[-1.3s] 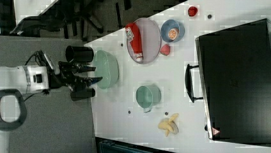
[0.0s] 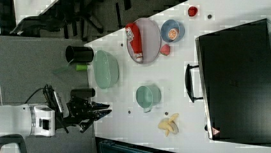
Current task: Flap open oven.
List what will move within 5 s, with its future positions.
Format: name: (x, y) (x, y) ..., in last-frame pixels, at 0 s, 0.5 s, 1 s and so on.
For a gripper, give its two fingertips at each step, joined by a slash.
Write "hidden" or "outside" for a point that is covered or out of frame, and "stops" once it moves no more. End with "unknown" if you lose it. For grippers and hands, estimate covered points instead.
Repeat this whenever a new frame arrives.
oven door with black handle: (199, 83) (199, 83) (199, 83) (199, 83) (199, 83) (198, 83) (195, 83) (193, 82) stops
black robot gripper: (110, 106)/(112, 111) (137, 99)/(138, 104) (164, 93)/(164, 97) (189, 87)/(187, 91) (197, 87)/(193, 91) (200, 86)/(194, 90) (194, 84)/(188, 86) (189, 83)/(183, 84) (184, 82)/(179, 83) (180, 81)/(177, 82) (171, 79)/(170, 81)

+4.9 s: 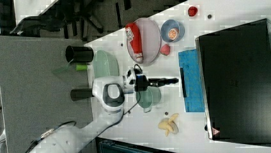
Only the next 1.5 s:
black robot gripper: (178, 80)/(176, 82) (148, 76)/(150, 78) (123, 85)/(125, 88) (105, 95)/(107, 98)

